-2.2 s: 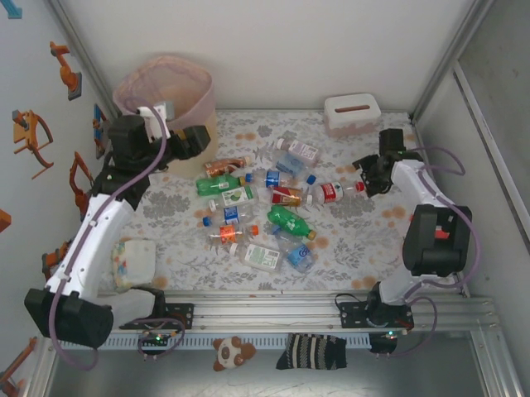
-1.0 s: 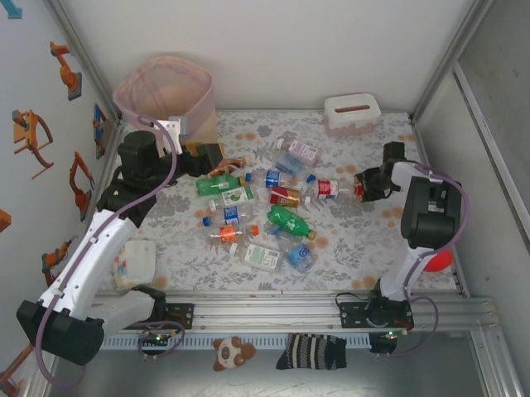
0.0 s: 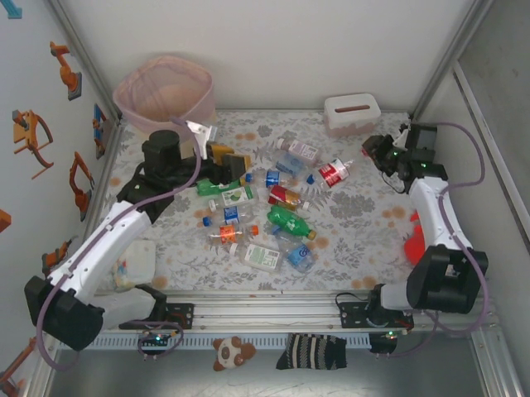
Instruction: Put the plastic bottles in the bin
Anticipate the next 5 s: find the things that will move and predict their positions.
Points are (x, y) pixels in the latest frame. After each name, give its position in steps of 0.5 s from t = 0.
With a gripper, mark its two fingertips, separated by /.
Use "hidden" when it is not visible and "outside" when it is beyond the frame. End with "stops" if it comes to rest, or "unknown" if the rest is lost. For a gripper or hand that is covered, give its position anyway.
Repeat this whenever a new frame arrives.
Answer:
clear bottle with red label and cap: (336, 171) (313, 180) (298, 189) (293, 187) (290, 187) (267, 161) (201, 93) (169, 71) (169, 86) (174, 99) hidden
robot's left gripper: (234, 151)/(249, 161) (259, 156)/(271, 171) (287, 179)/(293, 201) (294, 191)/(296, 210) (293, 194)/(294, 210) (267, 164)/(275, 178) (208, 108)/(224, 115) (168, 80)/(185, 80) (172, 100)/(188, 98) (169, 107)/(190, 104) (162, 87)/(184, 85)
robot's right gripper: (363, 145)/(367, 151) (323, 145)/(328, 145) (300, 158)/(304, 152) (294, 158)/(296, 150) (291, 161)/(294, 151) (305, 161)/(319, 140) (311, 156)/(329, 139) (312, 156)/(329, 139) (314, 159)/(331, 143) (312, 161)/(330, 146) (308, 158)/(325, 147)

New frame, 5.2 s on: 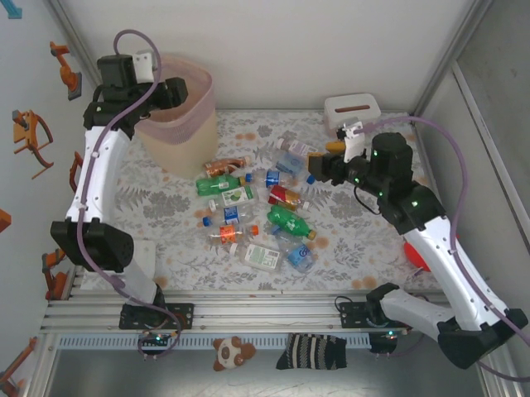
clear bottle with orange label and cap: (231, 233) (231, 233) (231, 233) (231, 233) (231, 233) (232, 233) (232, 233) (232, 232) (233, 220) (225, 183) (197, 120)
robot's left gripper: (162, 89)/(184, 88) (194, 127)/(213, 133) (226, 200)/(234, 218) (222, 221)/(226, 244) (219, 225)/(222, 247) (222, 225)/(225, 246) (222, 227)/(225, 246) (222, 231)/(225, 246) (223, 223)/(227, 237) (219, 184)/(227, 198) (188, 118)/(202, 129)
robot's right gripper: (308, 155)/(325, 148) (310, 158)/(328, 153) (315, 161)/(333, 155) (315, 161)/(333, 154) (313, 162)/(332, 156) (314, 166)/(332, 160) (315, 166)/(333, 160) (317, 171)/(335, 164) (320, 172)/(338, 165) stops

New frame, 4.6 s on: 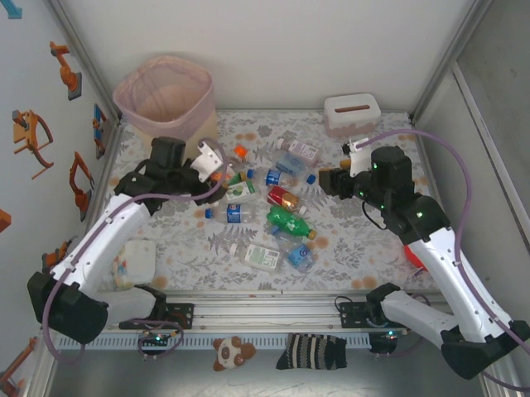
clear bottle with orange label and cap: (222, 172) (189, 105) (168, 97) (146, 89) (149, 98) hidden hidden hidden (150, 127) hidden hidden
beige bin with pink liner: (170, 116) (170, 116) (169, 116) (167, 117) (158, 121) (155, 124) (155, 125) (155, 125) (155, 126) (151, 132) (141, 145)
robot's left gripper: (216, 173)/(225, 187) (181, 108)/(196, 117) (147, 87)/(164, 94) (132, 98)/(149, 104) (143, 114)/(159, 118) (129, 112)/(145, 115) (138, 127)/(155, 130) (136, 123)/(158, 126) (150, 114)/(171, 119) (208, 157)/(223, 172) (201, 163)/(212, 177)

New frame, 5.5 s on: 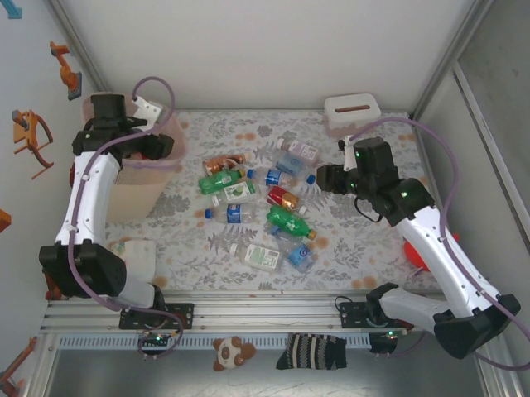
clear bottle with red label and cap: (141, 156) (129, 163) (139, 166) hidden hidden (136, 155) (140, 138) (142, 133) hidden (142, 133) (142, 133)
beige bin with pink liner: (132, 157) (110, 177) (127, 179) (127, 177) (124, 170) (124, 158) (132, 140) (138, 135) stops
robot's left gripper: (150, 134)/(169, 143) (133, 132)/(156, 138) (136, 129)/(160, 132) (148, 161)/(170, 169) (161, 166)/(166, 167) (163, 129)/(166, 128) (175, 106)/(181, 105) (177, 94)/(192, 97) (213, 154)/(220, 169) (226, 194)/(227, 211) (240, 210)/(238, 227)

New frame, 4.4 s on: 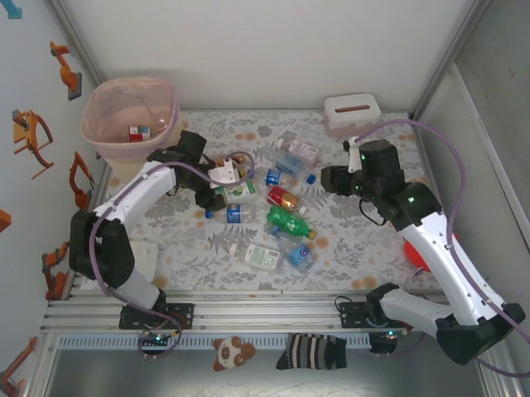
clear bottle with blue label and cap: (233, 213) (233, 215) (234, 218) (233, 210) (206, 156) (164, 106) (137, 97) (143, 109) hidden hidden (141, 136)
robot's left gripper: (223, 186)/(225, 204) (238, 207)/(237, 224) (241, 215)/(239, 232) (239, 206)/(238, 220) (221, 147)/(228, 161) (154, 88)/(169, 93) (124, 81)/(140, 81) (149, 118)/(162, 117) (157, 139)/(172, 136) (153, 131)/(172, 128) (143, 113)/(163, 110)
robot's right gripper: (325, 173)/(343, 172) (324, 173)/(342, 172) (327, 174)/(345, 173) (328, 175)/(346, 173) (328, 175)/(346, 173) (326, 175)/(344, 173) (326, 174)/(344, 173) (327, 174)/(345, 173) (327, 176)/(345, 174) (327, 178)/(345, 177) (310, 192)/(326, 189)

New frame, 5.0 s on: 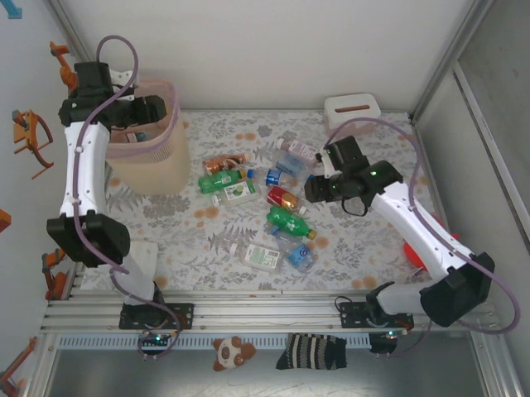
square clear bottle with white cap: (258, 256) (258, 256) (258, 256) (258, 256) (257, 245) (260, 228) (277, 203) (276, 196) (275, 188) (275, 184) (261, 163)
robot's left gripper: (143, 113)/(163, 110) (143, 133)/(164, 128) (143, 138)/(163, 133) (145, 136)/(163, 131) (147, 135)/(165, 131) (179, 127)/(195, 132) (223, 136)/(233, 160) (265, 163)/(259, 197) (274, 177)/(263, 208) (277, 184)/(269, 207) (268, 171)/(265, 192)
robot's right gripper: (309, 192)/(326, 190) (253, 222)/(266, 211) (230, 250)/(239, 233) (233, 261)/(239, 245) (231, 255)/(235, 244) (237, 209)/(246, 201) (261, 171)/(271, 165) (261, 167)/(267, 158) (269, 160)/(273, 150) (270, 158)/(275, 148) (281, 156)/(295, 140)

